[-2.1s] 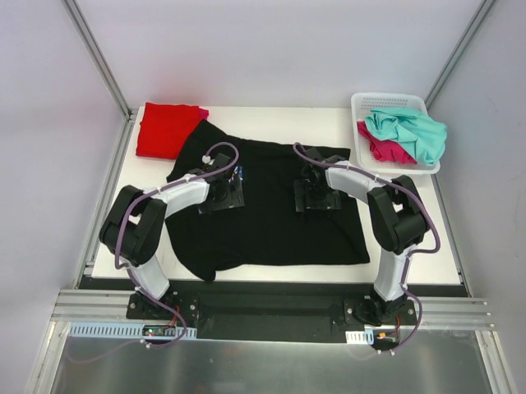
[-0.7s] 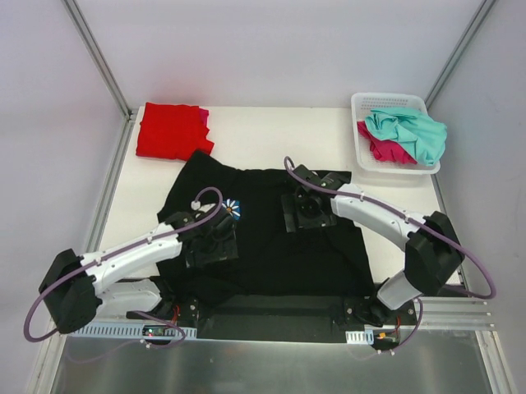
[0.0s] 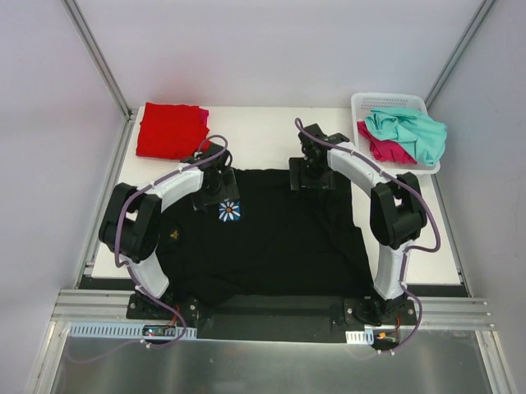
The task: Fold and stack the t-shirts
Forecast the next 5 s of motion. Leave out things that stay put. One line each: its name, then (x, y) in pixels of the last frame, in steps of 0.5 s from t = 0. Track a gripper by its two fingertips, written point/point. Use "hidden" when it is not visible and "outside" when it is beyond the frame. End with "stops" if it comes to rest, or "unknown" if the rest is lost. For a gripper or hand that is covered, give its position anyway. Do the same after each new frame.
black t-shirt with daisy print: (259, 233) (259, 233) (259, 233) (259, 234) (259, 240) (257, 246) stops
robot's left gripper: (208, 210)/(235, 203) (214, 207)/(240, 200) (214, 208)/(239, 201) (211, 216)/(236, 209) (214, 242)/(240, 235) (206, 241)/(234, 232) (200, 230)/(229, 224) (213, 216)/(229, 212) (210, 204)/(228, 199) (204, 206)/(220, 200) (198, 212)/(211, 203)
robot's right gripper: (294, 195)/(318, 195) (293, 205)/(315, 205) (295, 207)/(318, 208) (299, 213)/(321, 213) (295, 242)/(318, 239) (288, 227)/(312, 223) (281, 212)/(304, 206) (295, 225)/(319, 219) (296, 228)/(320, 222) (300, 234)/(324, 228) (303, 238)/(327, 231)

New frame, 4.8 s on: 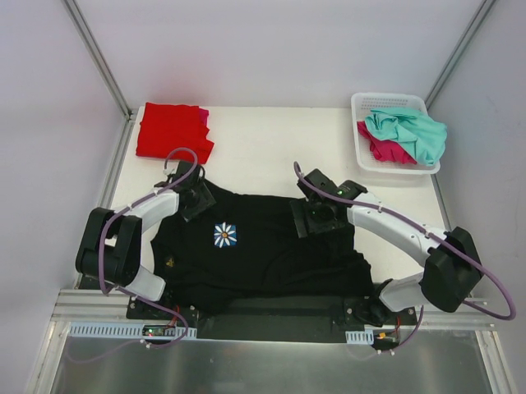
robot's left gripper: (198, 214)/(212, 205) (199, 206)/(210, 197) (203, 204)/(211, 197) (202, 204)/(211, 196) (201, 203)/(211, 195) (201, 207)/(211, 199) (204, 207)/(210, 201) (208, 203)/(209, 202) (211, 174)/(212, 173) (227, 152)/(227, 151) (239, 153)/(245, 150)
robot's right gripper: (301, 235)/(325, 229) (304, 238)/(328, 232) (305, 239)/(329, 233) (305, 241)/(329, 235) (305, 242)/(329, 237) (305, 242)/(329, 237) (305, 242)/(329, 237) (306, 243)/(330, 237) (306, 243)/(330, 238) (306, 245)/(329, 240) (303, 246)/(326, 240)

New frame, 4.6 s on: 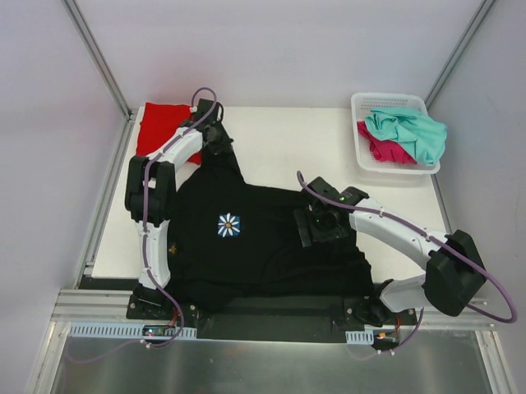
white plastic basket: (394, 134) (394, 134) (394, 134) (394, 134) (394, 134) (394, 134) (400, 133) (406, 132) (411, 131) stops
crumpled teal t-shirt: (409, 133) (409, 133) (409, 133) (409, 133) (409, 133) (409, 133) (413, 132) (419, 131) stops
crumpled magenta t-shirt: (387, 144) (387, 144) (387, 144) (387, 144) (387, 144) (388, 144) (393, 144) (399, 143) stops
robot's left gripper: (232, 149)/(233, 149) (237, 158)/(249, 151) (220, 174)/(243, 164) (217, 184)/(244, 175) (210, 202)/(238, 193) (202, 208)/(231, 200) (200, 210)/(230, 202) (199, 209)/(229, 202) (202, 211)/(232, 203) (204, 217)/(234, 209) (203, 217)/(233, 210)
robot's right gripper: (305, 246)/(328, 240) (303, 246)/(326, 240) (300, 228)/(324, 225) (301, 206)/(321, 207) (300, 198)/(320, 199) (297, 172)/(317, 172) (313, 171)/(334, 173) (338, 163)/(357, 169) (304, 177)/(326, 178) (305, 217)/(327, 215) (298, 210)/(320, 209)

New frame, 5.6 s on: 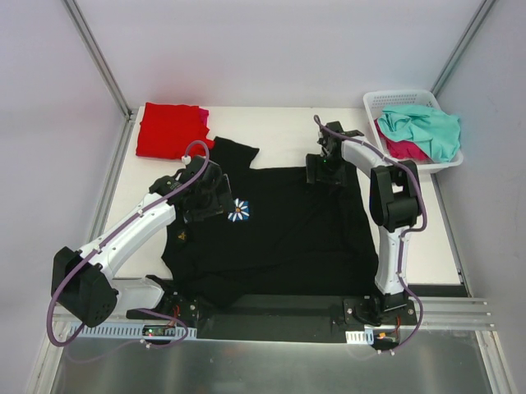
robot's left gripper: (203, 217)/(232, 209) (205, 217)/(234, 210) (216, 219)/(244, 212) (213, 225)/(240, 217) (218, 197)/(244, 188) (216, 222)/(243, 214) (213, 221)/(239, 213) (210, 211)/(237, 204) (216, 186)/(242, 179) (212, 187)/(240, 180) (192, 172)/(219, 166)
robot's right gripper: (308, 191)/(329, 193) (291, 187)/(313, 186) (297, 207)/(319, 206) (297, 208)/(319, 207) (307, 183)/(329, 186) (300, 213)/(322, 212) (308, 214)/(331, 214) (318, 207)/(341, 206) (317, 186)/(339, 187) (304, 192)/(328, 190) (306, 215)/(331, 211)

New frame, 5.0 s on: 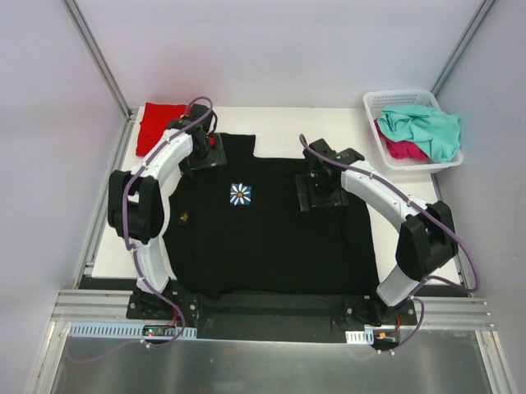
folded red t-shirt: (173, 131) (173, 131) (174, 131) (173, 132) (165, 131) (158, 130) (156, 129) stops
folded pink t-shirt: hidden (179, 128) (179, 128) (179, 128) (173, 127) (167, 126) stops
robot's left gripper: (194, 175)/(221, 169) (181, 153)/(206, 145) (166, 154)/(190, 145) (164, 160)/(186, 151) (159, 163)/(181, 151) (142, 164)/(162, 151) (142, 163)/(163, 149) (168, 154)/(193, 141) (175, 209)/(204, 201) (184, 231)/(213, 225) (192, 233)/(221, 228)
robot's right gripper: (305, 214)/(330, 211) (311, 223)/(336, 220) (312, 227)/(337, 224) (310, 223)/(336, 219) (313, 220)/(339, 216) (315, 221)/(341, 218) (317, 223)/(343, 219) (306, 224)/(331, 220) (303, 229)/(327, 226) (313, 244)/(339, 240) (319, 247)/(345, 244)

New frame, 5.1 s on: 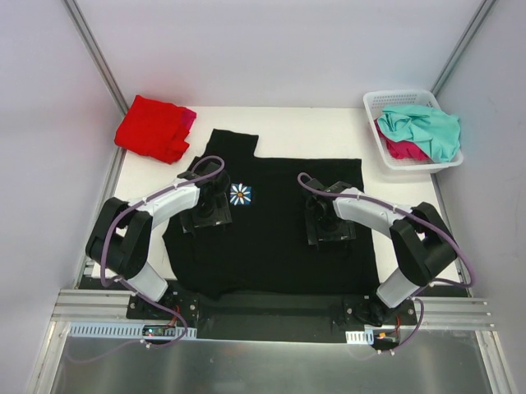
black t-shirt with daisy print: (268, 222) (268, 222) (268, 221) (267, 217) (266, 208) (274, 193) stops
robot's left gripper: (194, 234)/(223, 228) (198, 235)/(226, 229) (202, 234)/(230, 228) (203, 233)/(230, 227) (206, 221)/(233, 215) (213, 188)/(238, 180) (209, 192)/(236, 184) (172, 175)/(201, 163) (166, 195)/(193, 181) (176, 229)/(205, 221) (173, 272)/(193, 260)
robot's right gripper: (319, 247)/(345, 244) (318, 247)/(343, 244) (316, 245)/(341, 243) (315, 235)/(340, 235) (311, 216)/(335, 217) (310, 205)/(334, 206) (307, 204)/(331, 204) (291, 224)/(315, 219) (269, 248)/(290, 236) (289, 241)/(311, 232) (295, 243)/(317, 234)

